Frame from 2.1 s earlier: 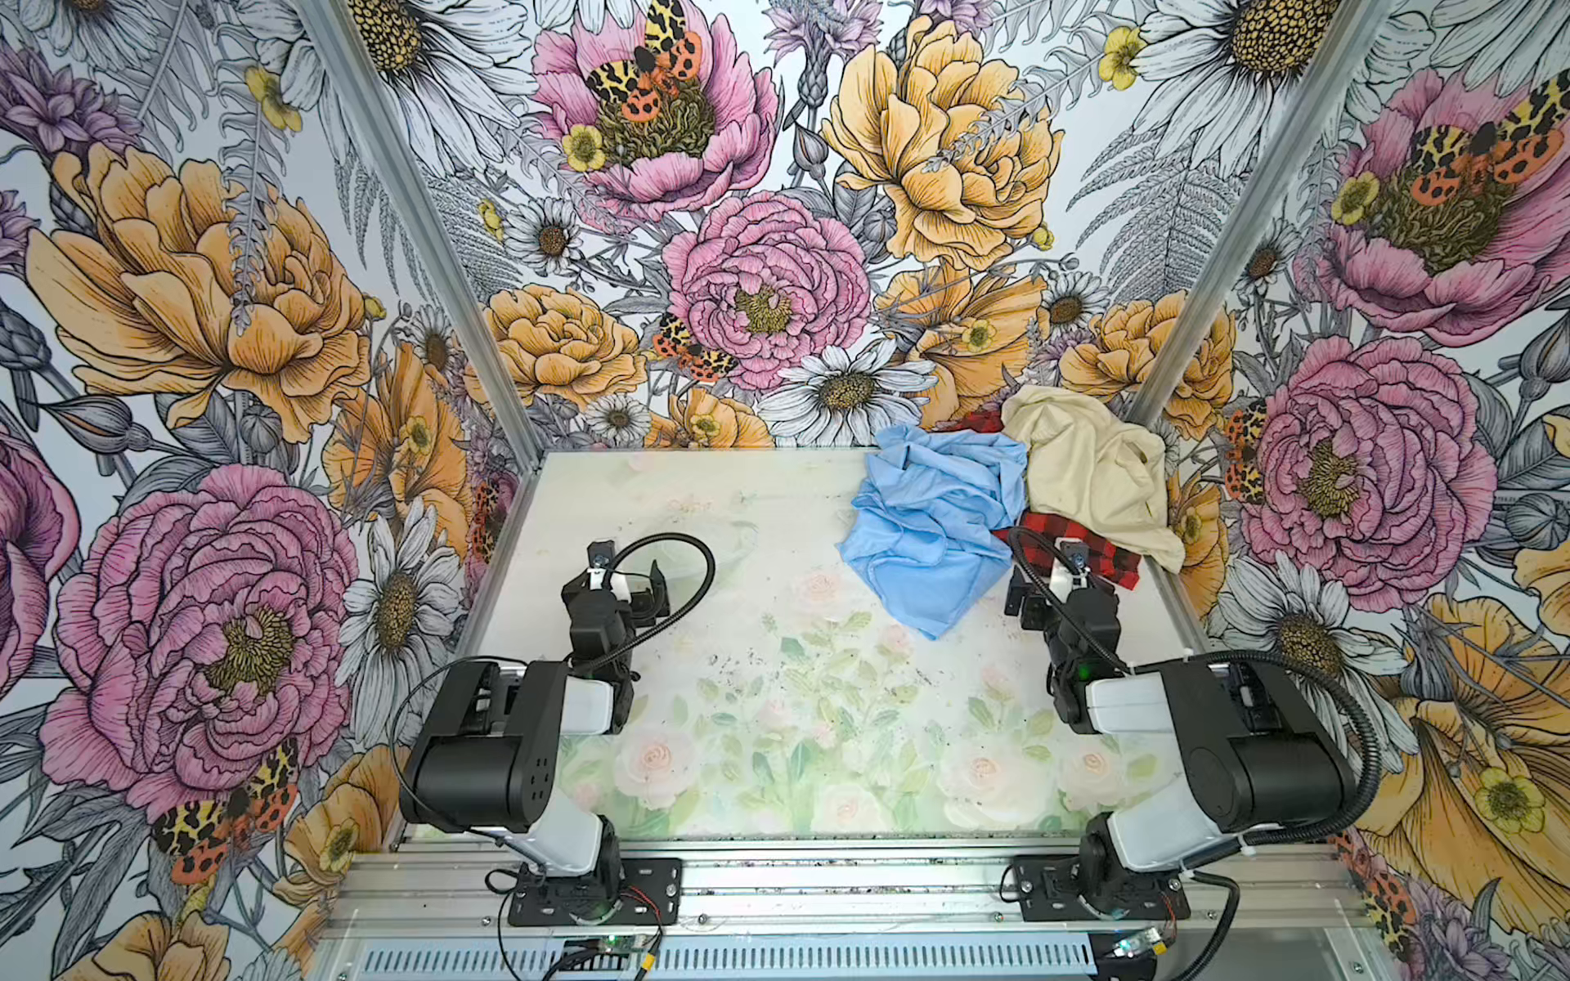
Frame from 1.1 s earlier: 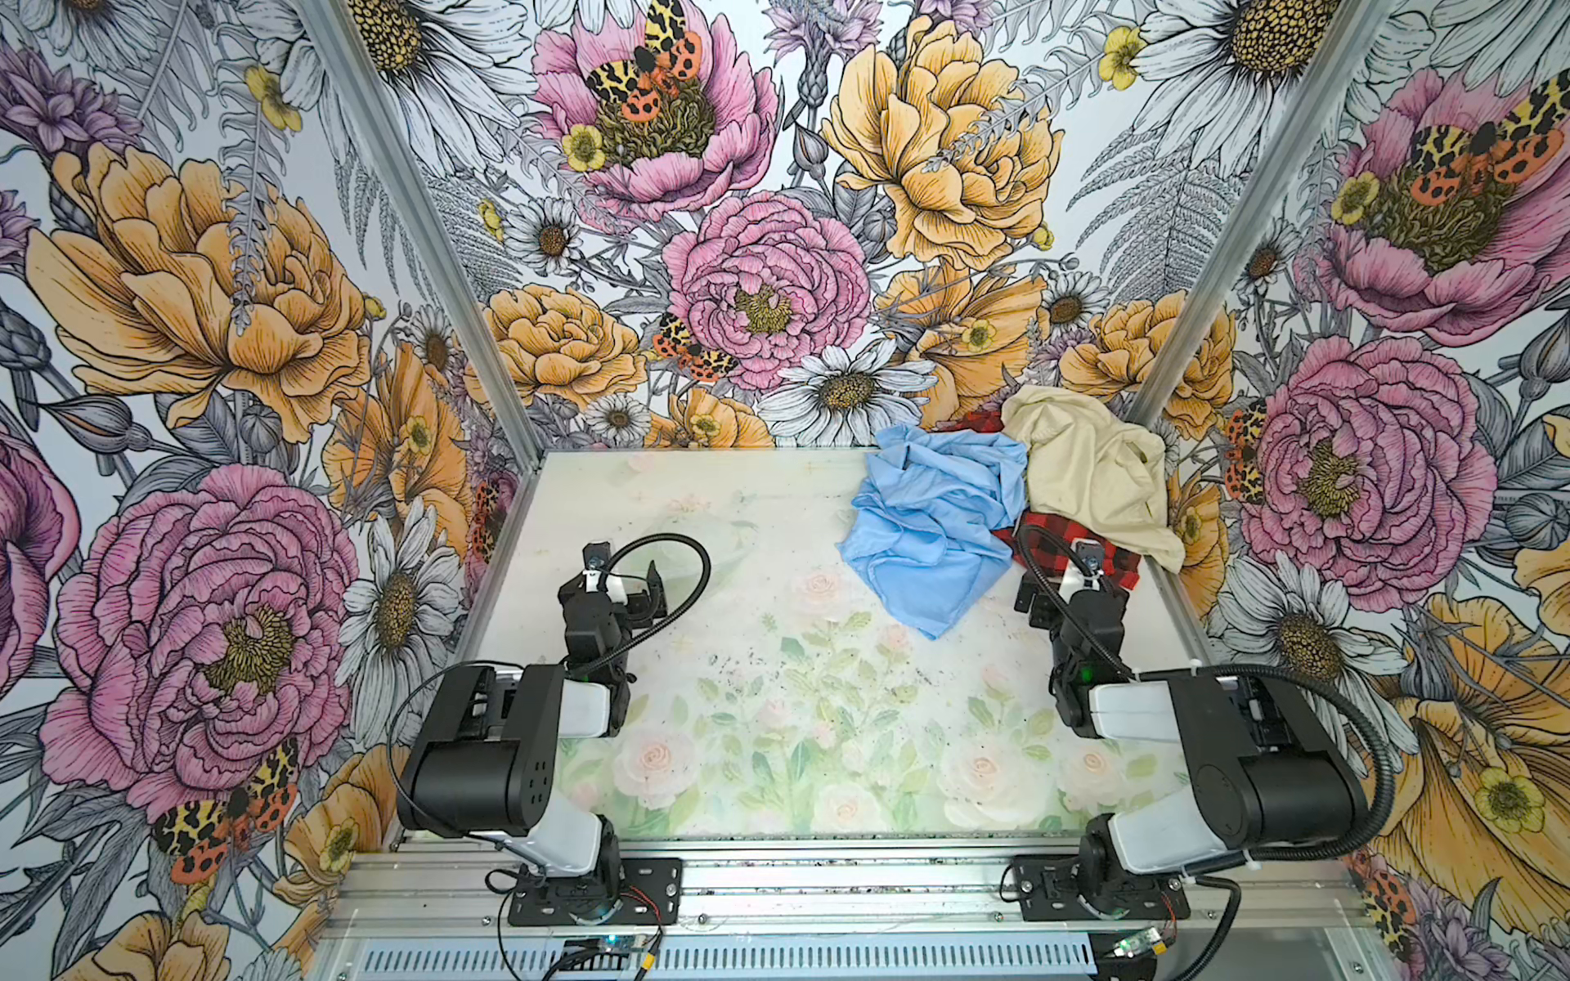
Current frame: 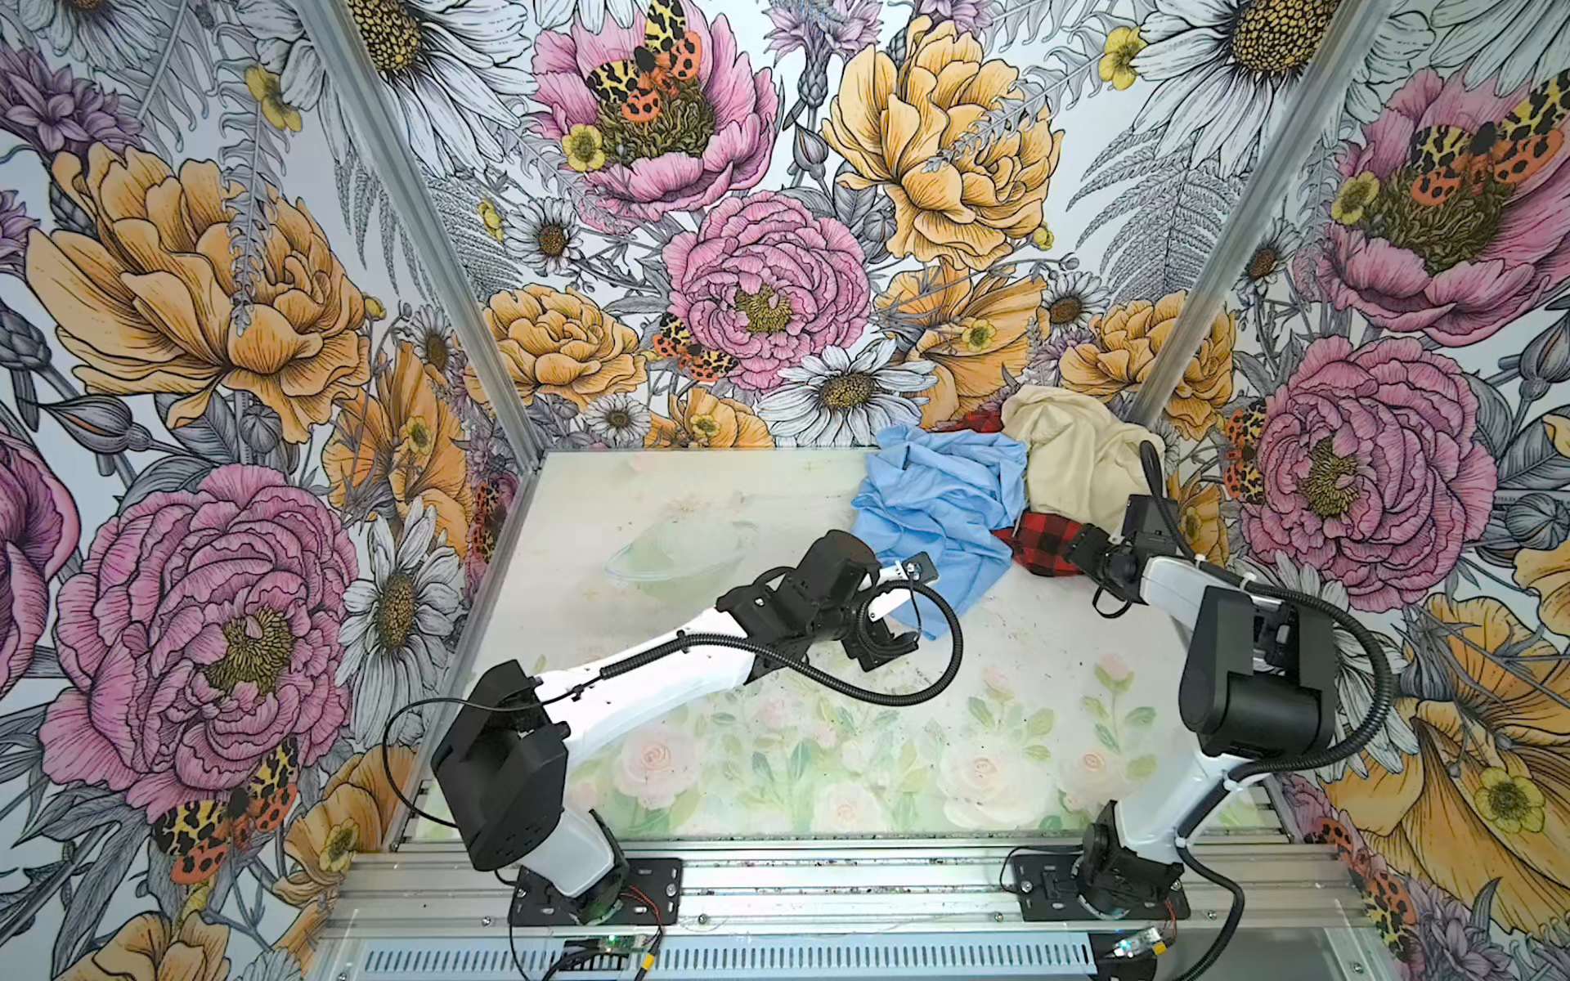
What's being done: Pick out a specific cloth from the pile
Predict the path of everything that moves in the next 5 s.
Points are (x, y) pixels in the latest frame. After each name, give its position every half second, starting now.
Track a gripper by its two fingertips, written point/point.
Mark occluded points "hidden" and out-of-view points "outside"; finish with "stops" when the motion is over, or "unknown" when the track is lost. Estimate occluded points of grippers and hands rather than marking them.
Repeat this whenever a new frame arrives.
red and black plaid cloth: (1050, 522) (1050, 522) (1050, 522) (1045, 500) (1040, 477) (1034, 440) (940, 511) (889, 609) (879, 663) (881, 649) (854, 580)
light blue cloth: (935, 520) (935, 520) (935, 520) (935, 515) (935, 510) (931, 515) (909, 534) (902, 541) stops
beige cloth: (1094, 468) (1094, 468) (1094, 468) (1098, 473) (1101, 478) (1130, 464) (1102, 485) stops
robot's left gripper: (882, 571)/(910, 635) (873, 544)/(908, 607) (871, 543)/(907, 605) (867, 537)/(904, 599) (857, 527)/(898, 586) (833, 504)/(881, 559) (819, 499)/(866, 556) (848, 521)/(881, 586) (852, 575)/(877, 631) (860, 601)/(864, 606) (793, 456)/(795, 457)
robot's right gripper: (1069, 548)/(1100, 574) (1059, 547)/(1089, 573) (1041, 546)/(1066, 561) (1043, 559)/(1043, 559) (1090, 410)/(1090, 410) (1086, 197)/(1086, 197) (1010, 140)/(1010, 140) (981, 476)/(981, 476) (966, 609)/(1015, 623) (976, 630)/(1024, 647) (975, 592)/(1027, 607)

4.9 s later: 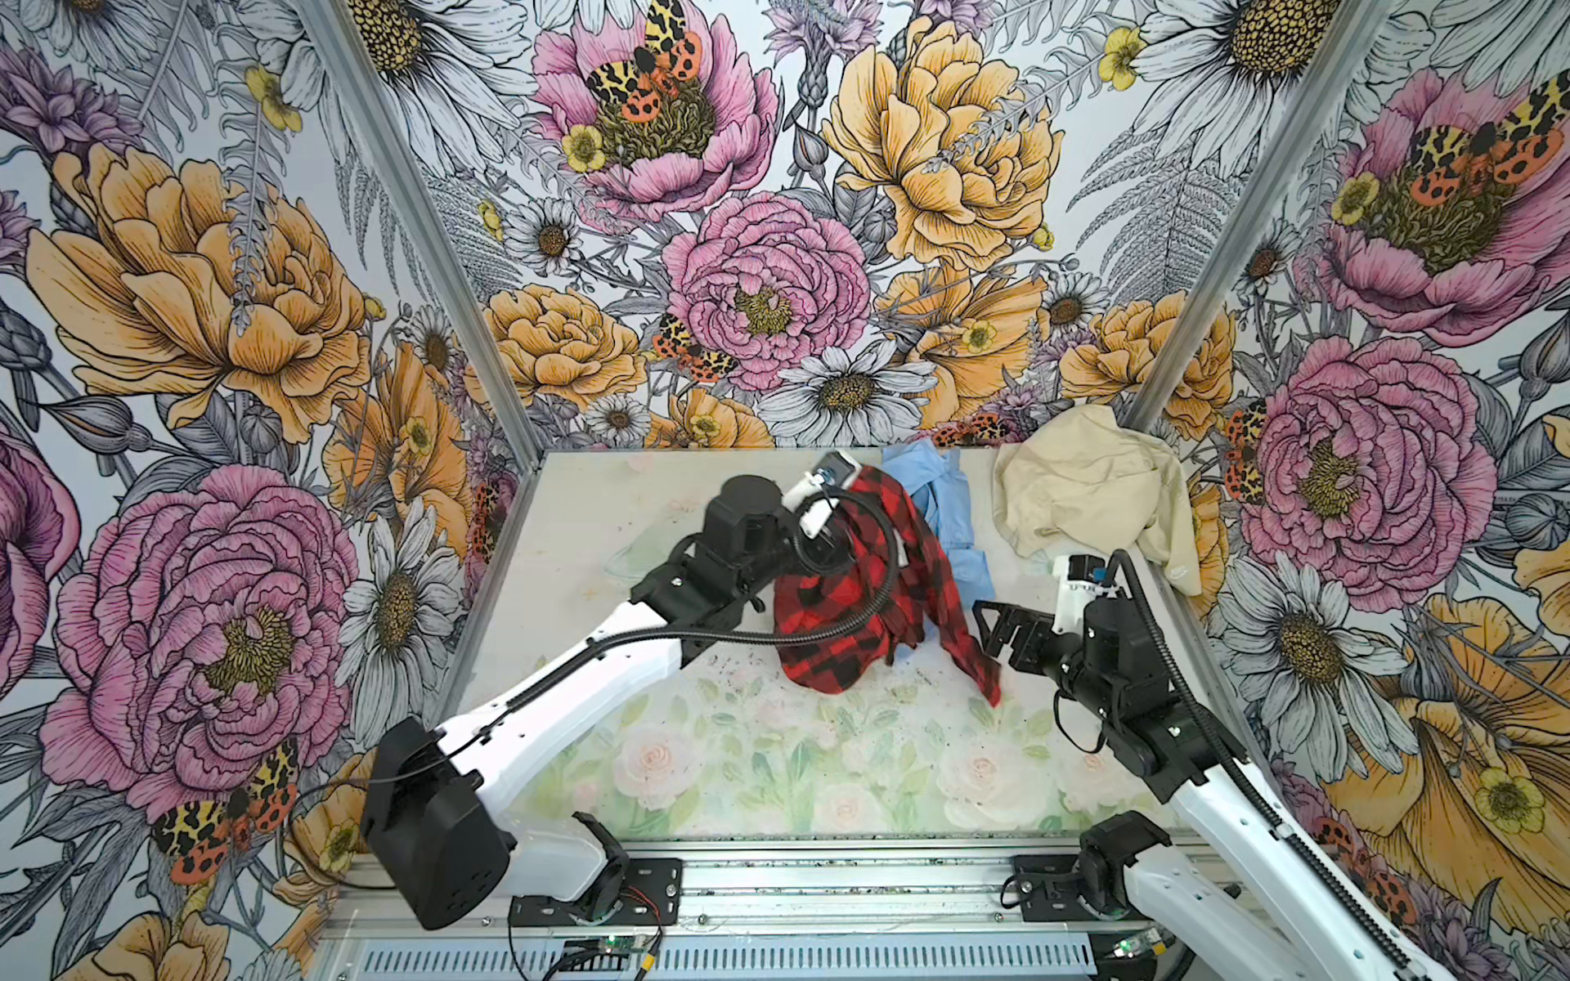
red and black plaid cloth: (873, 584) (726, 557) (681, 559) (681, 563) (675, 557) (667, 547) (639, 498) (624, 479) (640, 506) (655, 532) (649, 539)
robot's left gripper: (834, 494)/(836, 495) (655, 432)/(656, 433) (656, 488)/(667, 490) (602, 480)/(664, 488) (653, 575)/(710, 581) (665, 616)/(695, 613) (624, 430)/(625, 430) (550, 309)/(551, 309) (626, 348)/(627, 348) (645, 465)/(646, 465) (539, 519)/(541, 519)
robot's right gripper: (977, 609)/(1029, 625) (919, 545)/(969, 554) (862, 608)/(905, 599) (859, 594)/(900, 584) (859, 594)/(901, 583) (863, 590)/(906, 577) stops

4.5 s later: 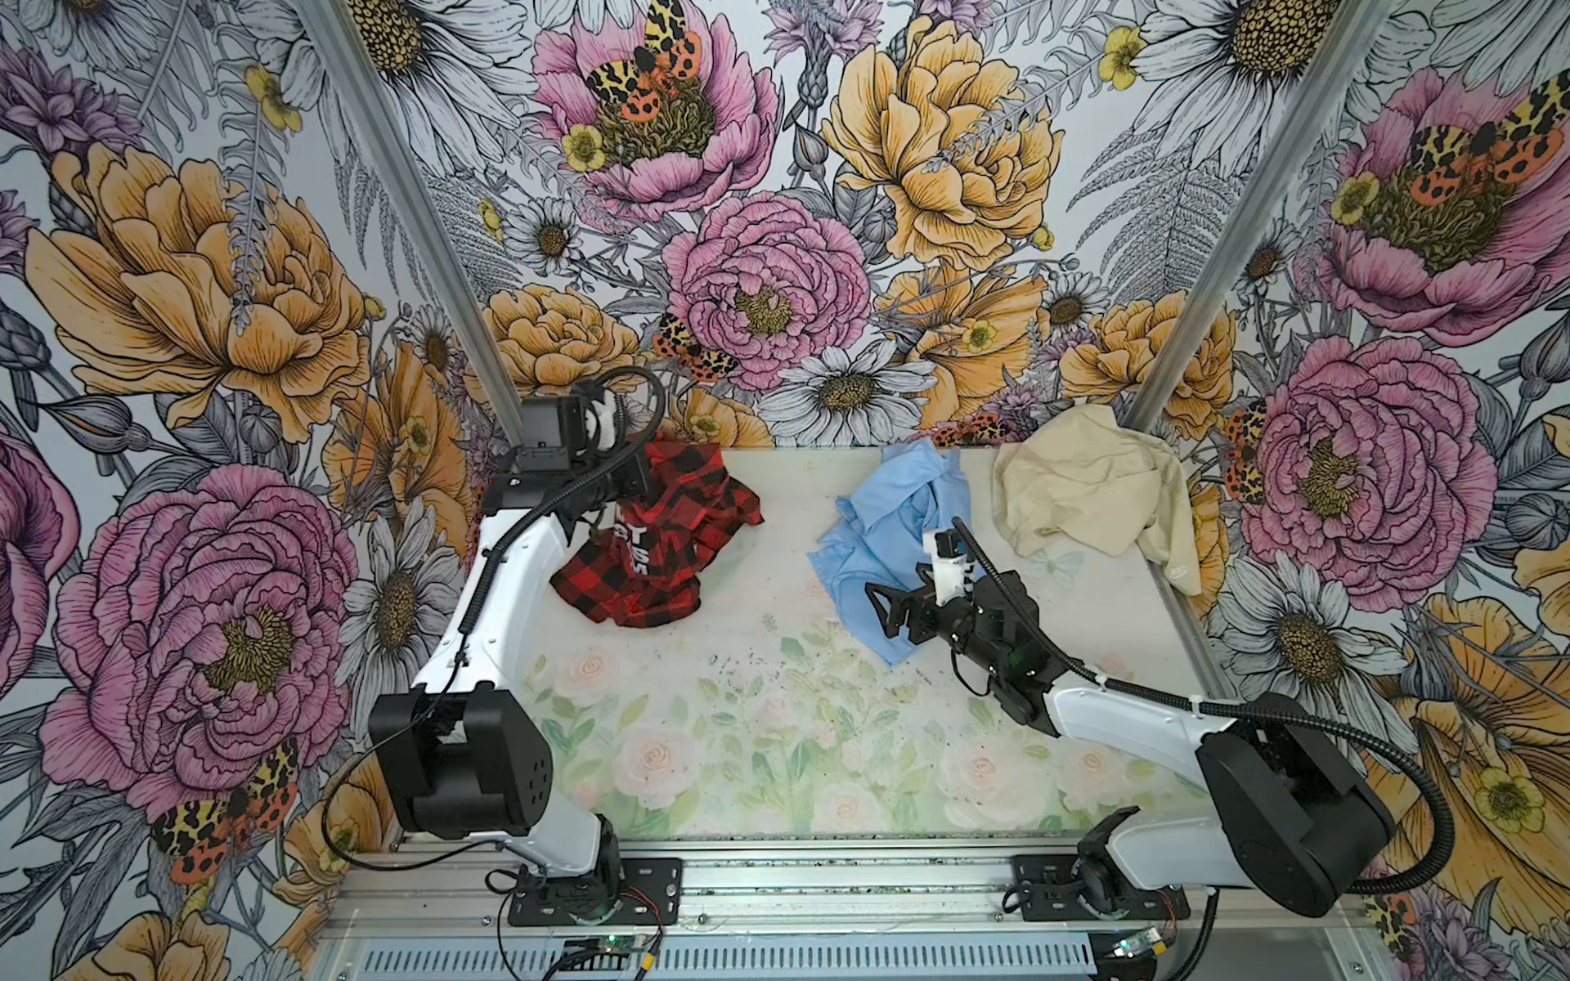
red and black plaid cloth: (655, 532) (649, 539) (644, 545) (640, 549) (640, 549) (639, 548) (632, 543) (625, 537) (618, 482) (652, 527) (649, 530)
robot's left gripper: (645, 465)/(646, 465) (539, 519)/(541, 519) (667, 487)/(668, 487) (680, 514)/(700, 517) (592, 507)/(650, 488) (603, 559)/(647, 527) (618, 556)/(654, 534) (604, 493)/(606, 492) (588, 448)/(591, 449) (692, 513)/(695, 514) (647, 524)/(649, 523)

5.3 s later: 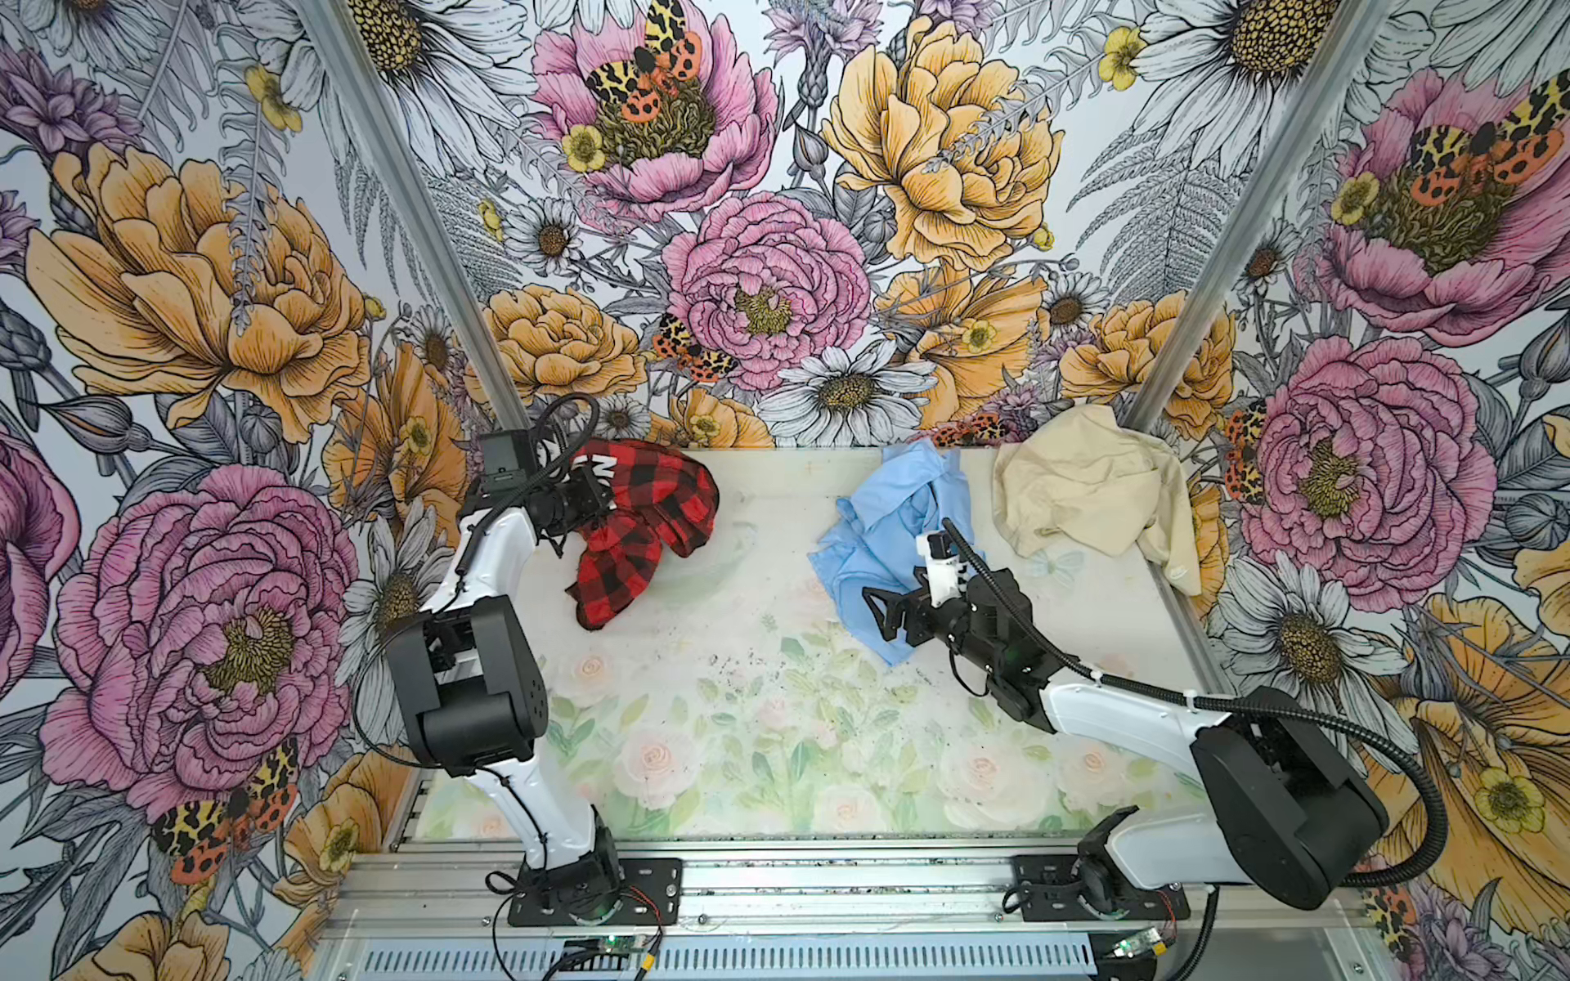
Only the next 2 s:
robot's left gripper: (607, 497)/(609, 496) (585, 557)/(587, 556) (573, 552)/(602, 551) (553, 524)/(614, 518) (586, 564)/(651, 554)
robot's right gripper: (866, 592)/(912, 578) (864, 594)/(910, 579) (863, 591)/(909, 577) (867, 587)/(913, 575) (972, 568)/(1028, 577)

